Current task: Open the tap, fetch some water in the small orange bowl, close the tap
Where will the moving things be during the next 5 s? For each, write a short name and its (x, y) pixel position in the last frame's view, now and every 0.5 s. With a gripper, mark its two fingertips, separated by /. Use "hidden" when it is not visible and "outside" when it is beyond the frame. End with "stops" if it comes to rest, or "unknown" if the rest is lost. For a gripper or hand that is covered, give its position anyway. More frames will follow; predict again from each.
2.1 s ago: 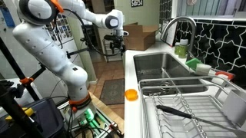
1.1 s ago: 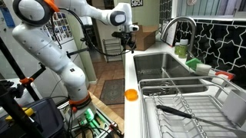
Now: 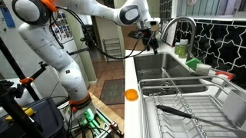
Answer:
gripper: (156, 54)/(149, 51) (174, 52)/(166, 51) (186, 48)/(176, 48) (193, 50)/(182, 50) (196, 50)/(185, 49) (197, 51)/(187, 51) (196, 51)/(188, 51) (194, 52)/(188, 52) (193, 53)/(190, 52) stops

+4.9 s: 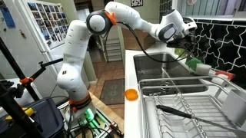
gripper: (194, 53)/(191, 52) (194, 53)/(191, 53) (194, 53)/(191, 53) (194, 53)/(192, 53) (195, 53)/(192, 53) (201, 54)/(195, 54) (206, 45)/(194, 44) (198, 49)/(186, 47) (194, 50)/(182, 48) (175, 53)/(167, 50) (149, 60)/(147, 55)

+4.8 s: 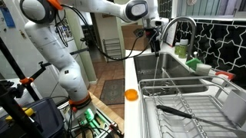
small orange bowl: (131, 95) (131, 95) (131, 95) (131, 95) (131, 95) (131, 95) (131, 95) (131, 95) (132, 93) (135, 83) (139, 73)
gripper: (157, 57)/(153, 53) (140, 66)/(140, 60) (139, 68)/(139, 62) (135, 70)/(134, 66) (129, 80)/(127, 75) (131, 82)/(129, 77) (130, 85)/(129, 80) (130, 90)/(128, 84) (129, 93)/(128, 90) (129, 90)/(129, 89) (134, 77)/(134, 77)

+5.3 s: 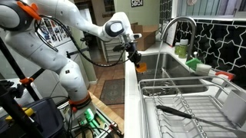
small orange bowl: (141, 68) (148, 54) (148, 55) (149, 56) (152, 56) (153, 56) (154, 56) (155, 55) (155, 56) (153, 56) (150, 57)
gripper: (138, 68)/(138, 68) (145, 55)/(144, 55) (144, 56)/(144, 56) (146, 56)/(145, 56) (149, 56)/(148, 56) (150, 56)/(150, 56) (150, 56)/(150, 56) (151, 56)/(151, 56) (151, 56)/(151, 56) (150, 57)/(149, 57) (146, 57)/(146, 57)

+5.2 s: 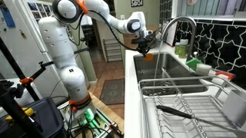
small orange bowl: (149, 57) (145, 58) (141, 59) (135, 63) (131, 66) stops
gripper: (145, 57)/(145, 57) (145, 57)/(145, 57) (138, 59)/(138, 59) (132, 62)/(131, 62) (128, 64)/(128, 64) (128, 65)/(127, 65) (131, 63)/(127, 61) (132, 65)/(126, 63) (132, 62)/(126, 60) (138, 52)/(131, 52) (139, 50)/(132, 50)

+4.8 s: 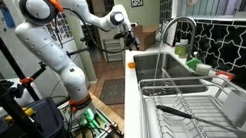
gripper: (138, 50)/(132, 51) (146, 50)/(140, 50) (156, 51)/(151, 50) (165, 52)/(160, 50) (190, 50)/(179, 48) (196, 48)/(183, 48) (200, 51)/(186, 50) (204, 53)/(192, 53) (200, 55)/(191, 54) (196, 55)/(193, 55) (196, 55)/(193, 54)

